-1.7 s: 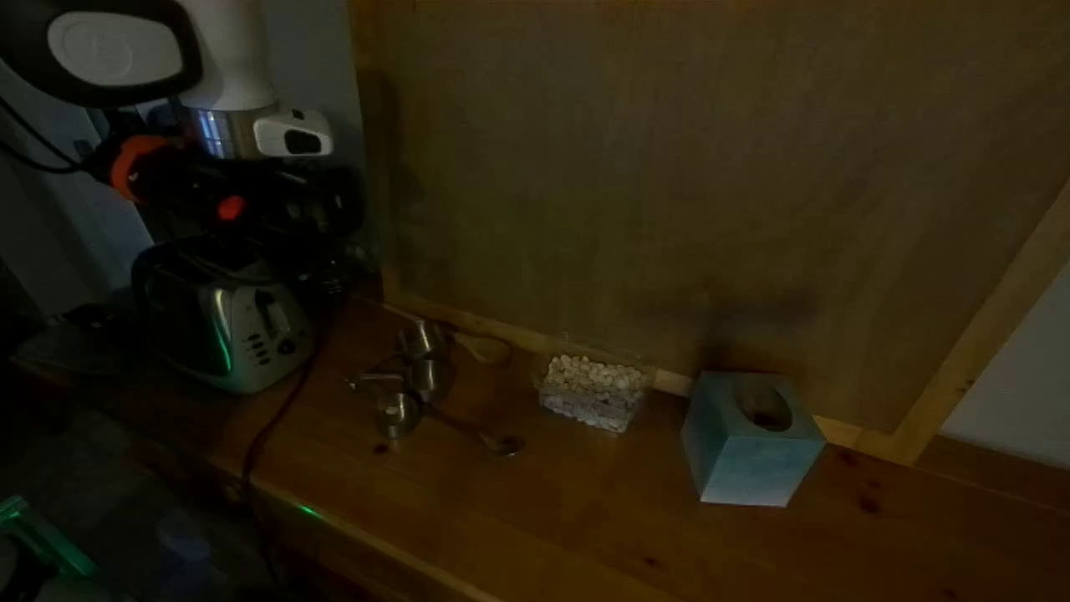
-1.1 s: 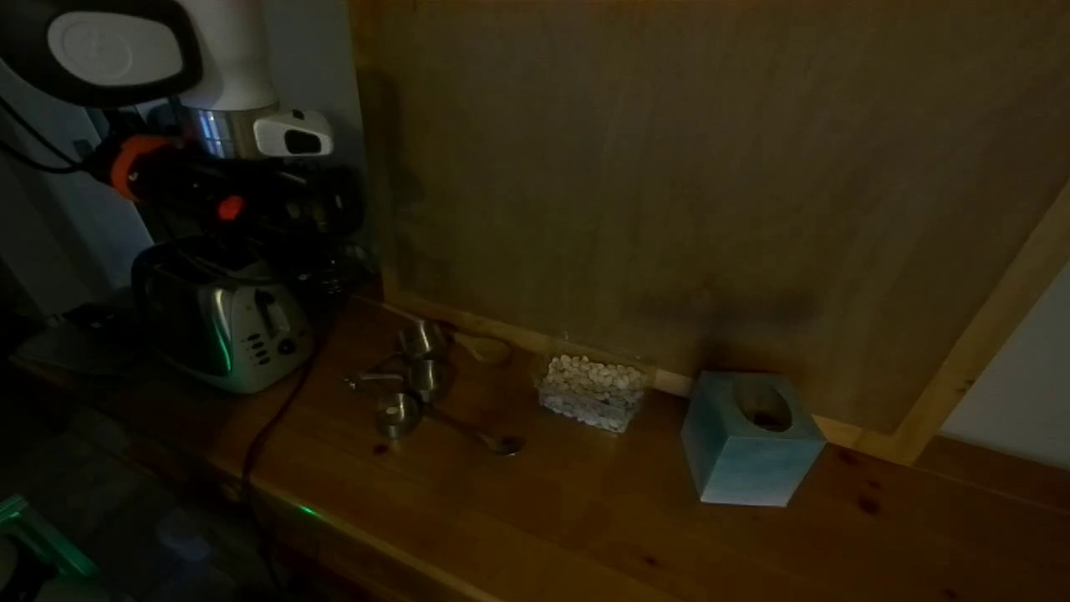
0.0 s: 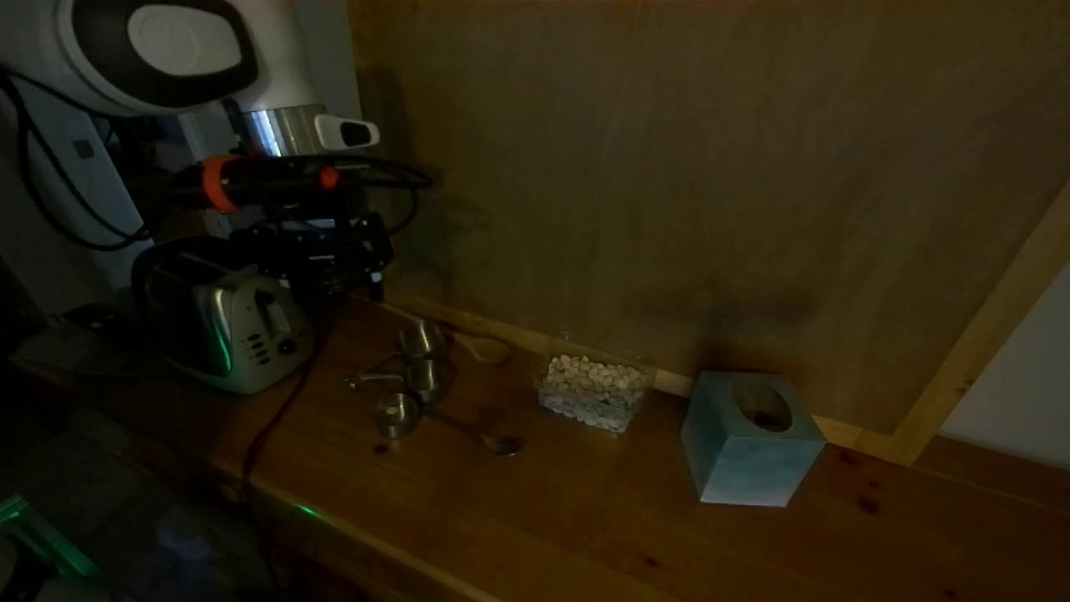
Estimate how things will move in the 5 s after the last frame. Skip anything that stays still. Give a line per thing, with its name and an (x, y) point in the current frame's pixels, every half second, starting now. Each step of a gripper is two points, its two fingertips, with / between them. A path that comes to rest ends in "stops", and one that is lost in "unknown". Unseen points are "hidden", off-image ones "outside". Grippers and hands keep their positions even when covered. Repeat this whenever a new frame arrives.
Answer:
gripper: (377, 298)/(311, 303) (392, 296)/(325, 305) (413, 332)/(340, 345) (449, 353)/(385, 377) (470, 366)/(414, 393) (479, 393)/(429, 422) (476, 400)/(434, 432) (479, 402)/(438, 432) (478, 412)/(445, 435) (477, 418)/(450, 437) (472, 430)/(468, 433)

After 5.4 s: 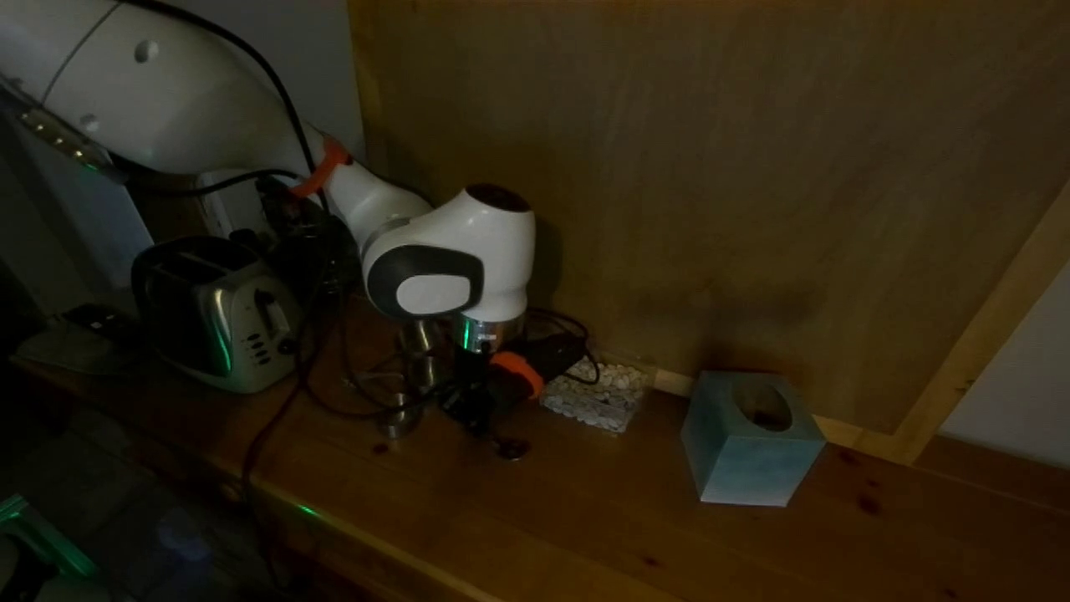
metal spoon: (483, 433) (500, 428) (503, 401) (500, 404) (496, 387) (490, 344) (491, 320) (502, 320) (515, 325) (527, 334) (540, 342)
gripper: (479, 429)/(475, 432) (499, 424)/(495, 427) (497, 398)/(494, 401) (495, 401)/(492, 404) (485, 384)/(483, 387) (482, 354)/(480, 358) (482, 315)/(480, 318) (487, 318)/(485, 322) (499, 325)/(497, 329) (513, 330)/(511, 333) (530, 339)/(527, 343)

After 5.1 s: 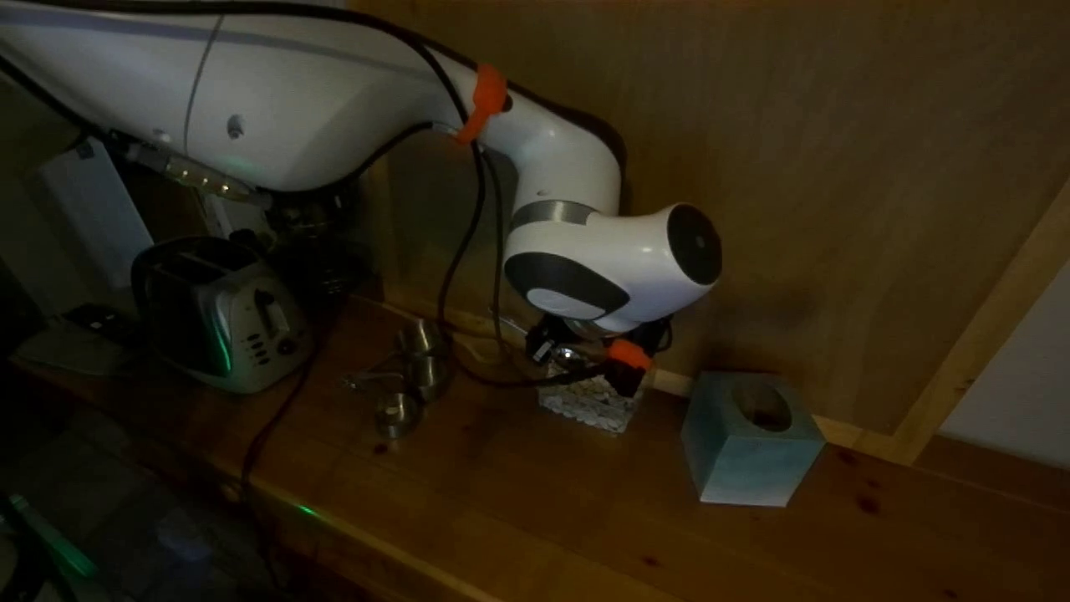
metal spoon: (542, 343) (535, 340) (538, 342) (545, 348) (553, 354) (561, 358) (567, 360) (570, 358) (573, 357) (569, 358) (562, 358)
gripper: (531, 340)/(529, 344) (522, 342)/(519, 346) (523, 338)/(521, 341) (534, 341)/(532, 344) (539, 344)/(536, 347) (548, 349)/(545, 351) (552, 352)/(549, 355) stops

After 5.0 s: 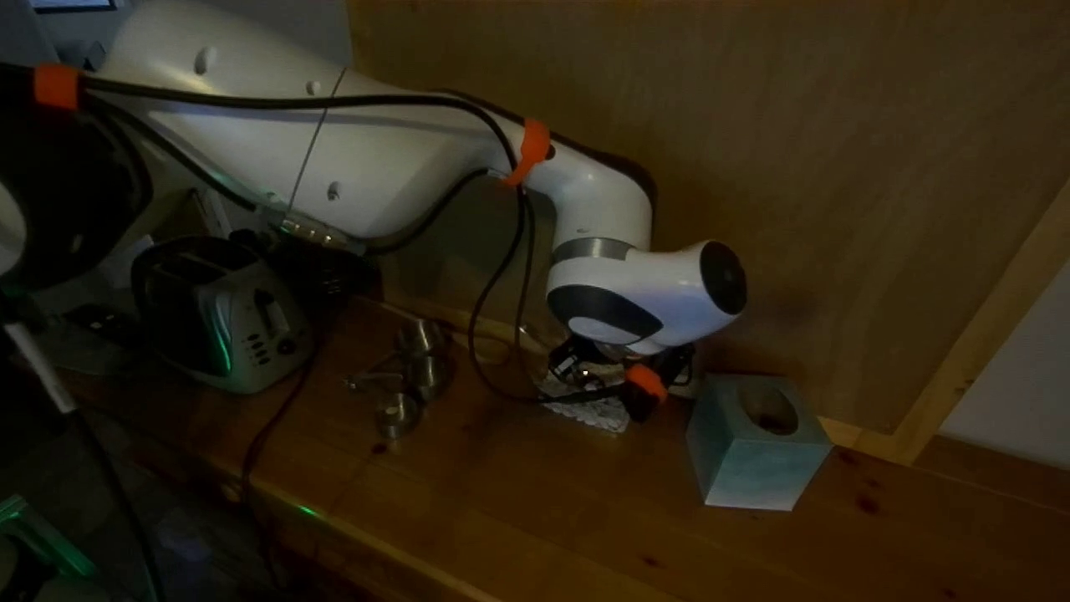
metal spoon: (562, 358) (552, 351) (532, 349) (500, 349) (483, 354) (466, 359) (454, 352) (437, 352) (427, 354) (422, 356) (407, 355)
gripper: (555, 359)/(552, 362) (548, 352)/(546, 355) (523, 338)/(521, 341) (490, 344)/(487, 347) (486, 345)/(484, 348) (461, 354)/(459, 356) (455, 349)/(452, 352) (437, 346)/(434, 349) (431, 349)/(428, 351) (426, 349)/(423, 352) (414, 359)/(411, 362)

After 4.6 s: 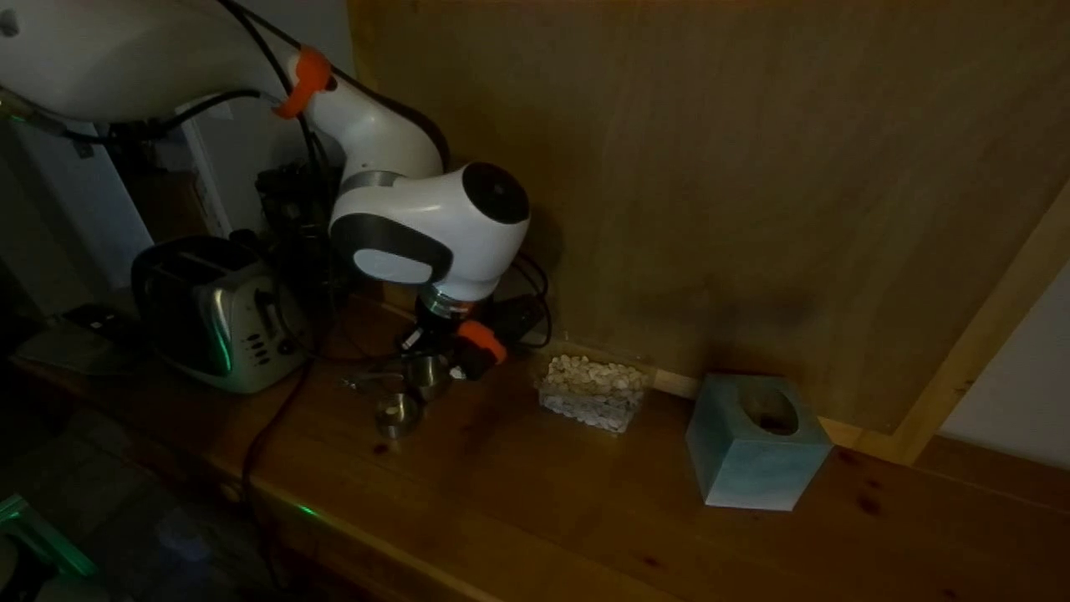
metal spoon: (421, 356) (404, 355) (385, 354) (365, 352) (362, 354) (360, 357) stops
gripper: (426, 349)/(423, 352) (411, 360)/(408, 363) (382, 349)/(379, 351) (359, 350)/(356, 353) (347, 352)/(343, 355) (354, 353)/(351, 356) (353, 357)/(351, 360) stops

